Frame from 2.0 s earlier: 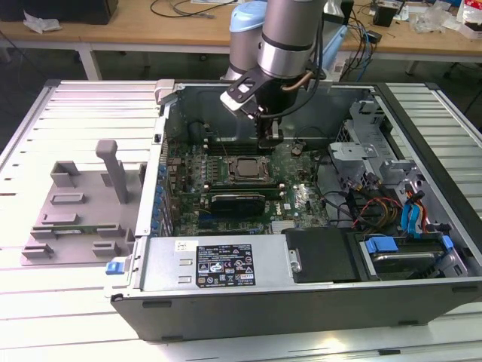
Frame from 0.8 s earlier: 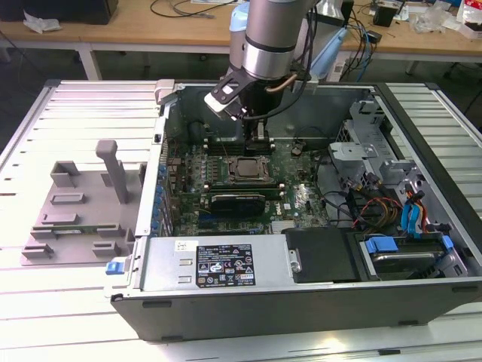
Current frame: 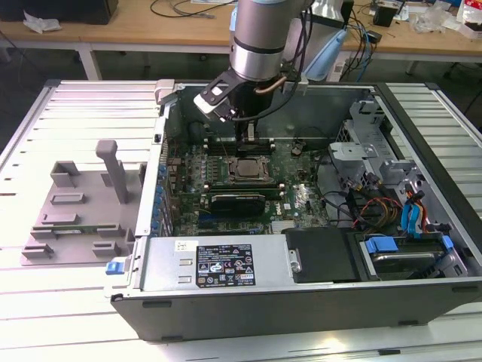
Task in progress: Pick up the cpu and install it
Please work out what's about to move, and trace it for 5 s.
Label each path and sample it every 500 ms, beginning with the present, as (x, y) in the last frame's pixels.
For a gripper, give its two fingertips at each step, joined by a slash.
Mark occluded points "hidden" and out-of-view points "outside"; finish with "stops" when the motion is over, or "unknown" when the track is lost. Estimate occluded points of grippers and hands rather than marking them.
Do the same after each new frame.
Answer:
gripper: (240, 156)/(240, 156) (236, 158)/(236, 157) (235, 162)/(235, 162) (235, 167)/(235, 167) (235, 169)/(235, 169) (242, 169)/(242, 169) (245, 158)/(245, 158) (246, 155)/(246, 154) stops

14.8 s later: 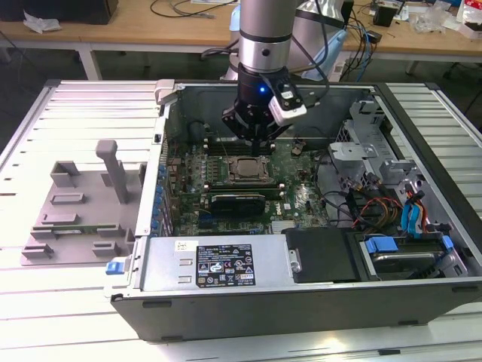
gripper: (254, 155)/(254, 155) (255, 155)/(255, 155) (254, 151)/(254, 151) (254, 151)/(254, 151) (247, 151)/(246, 151) (240, 151)/(239, 151) (232, 151)/(232, 151) (228, 151)/(227, 151) (221, 151)/(221, 151) (214, 144)/(214, 144) (211, 141)/(211, 141)

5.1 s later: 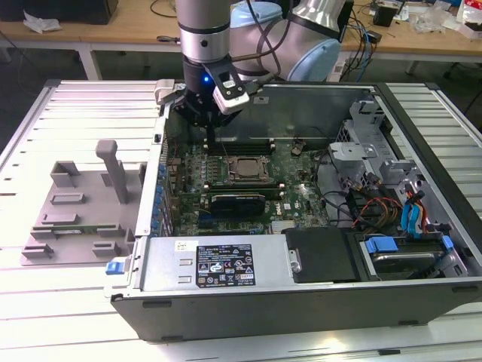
metal CPU socket lever: (223, 146) (223, 146) (225, 146) (227, 146) (234, 147) (240, 148) (243, 149) stops
gripper: (211, 141)/(211, 141) (211, 139)/(211, 139) (216, 139)/(216, 139) (221, 139)/(221, 139) (229, 139)/(229, 139) (234, 139)/(233, 139) (238, 139)/(237, 139) (239, 141)/(239, 141) (240, 144)/(239, 144) stops

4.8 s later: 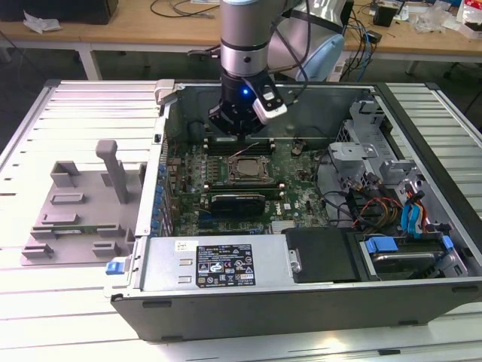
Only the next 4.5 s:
gripper: (240, 147)/(240, 147) (243, 149)/(242, 149) (247, 152)/(247, 152) (251, 155)/(251, 155) (252, 156)/(252, 156) (253, 155)/(253, 155) (254, 154)/(253, 154) (254, 156)/(254, 156) (254, 159)/(254, 159) (255, 161)/(254, 161)

